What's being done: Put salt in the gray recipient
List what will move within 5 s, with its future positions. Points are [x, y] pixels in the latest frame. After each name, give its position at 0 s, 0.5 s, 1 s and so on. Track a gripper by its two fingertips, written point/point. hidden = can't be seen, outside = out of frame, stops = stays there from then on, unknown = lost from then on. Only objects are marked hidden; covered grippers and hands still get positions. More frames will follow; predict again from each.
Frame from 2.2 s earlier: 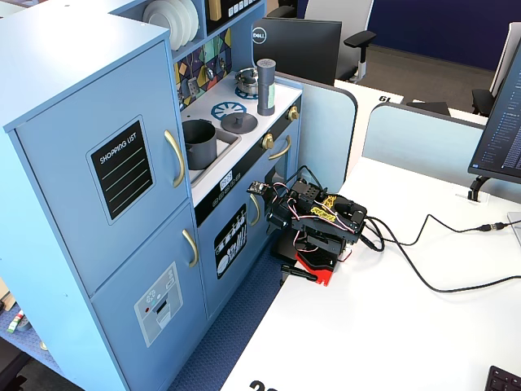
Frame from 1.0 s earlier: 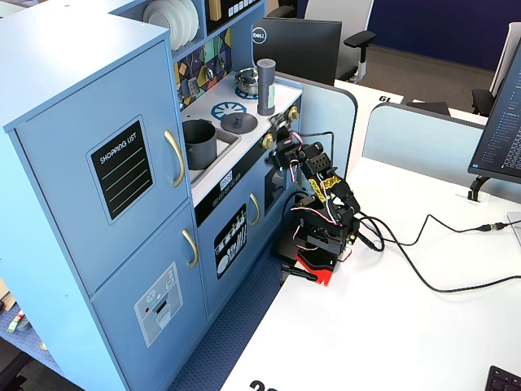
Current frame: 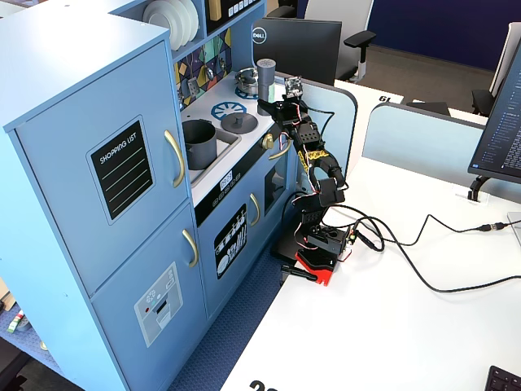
gray salt shaker: [266, 87] [266, 87] [266, 87] [266, 87] [266, 87] [265, 86] [249, 82] [233, 78] [215, 81] [194, 90] [184, 96]
black robot gripper: [258, 100]/[274, 99] [252, 95]/[273, 91] [249, 92]/[271, 87] [246, 90]/[269, 84] [247, 87]/[268, 82] [252, 84]/[268, 81] [235, 77]/[251, 78] [218, 71]/[234, 75] [201, 71]/[215, 79] [183, 75]/[194, 88] [182, 77]/[182, 103]

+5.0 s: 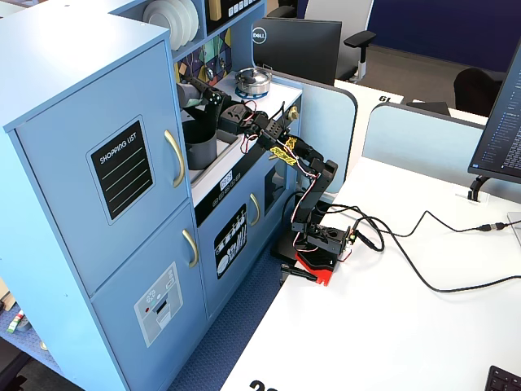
gray salt shaker: [184, 96] [188, 114] [188, 109] [187, 103] [188, 113] [182, 109] [186, 114] [183, 108] [190, 96] [230, 77] [263, 76]
black robot gripper: [182, 77]/[182, 103] [178, 95]/[174, 116] [181, 90]/[174, 111] [182, 85]/[173, 105] [182, 96]/[173, 115] [177, 90]/[169, 111] [180, 97]/[172, 116] [177, 90]/[171, 111] [183, 80]/[184, 100] [221, 65]/[232, 77] [247, 71]/[265, 71]

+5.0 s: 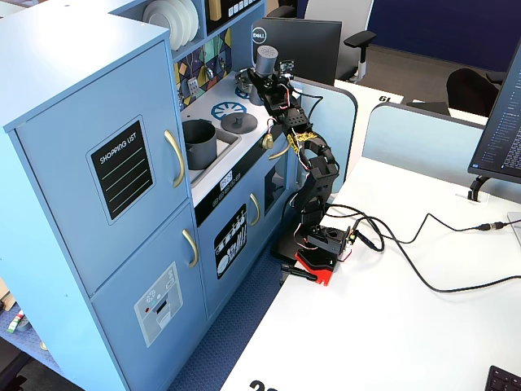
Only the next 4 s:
gray salt shaker: [263, 76] [268, 82] [269, 84] [268, 86] stops
black robot gripper: [247, 71]/[265, 71] [253, 79]/[270, 77] [255, 80]/[272, 78] [254, 82]/[271, 79] [251, 85]/[270, 82] [247, 88]/[269, 84] [260, 133]/[271, 131] [261, 189]/[265, 189] [262, 228]/[264, 229]

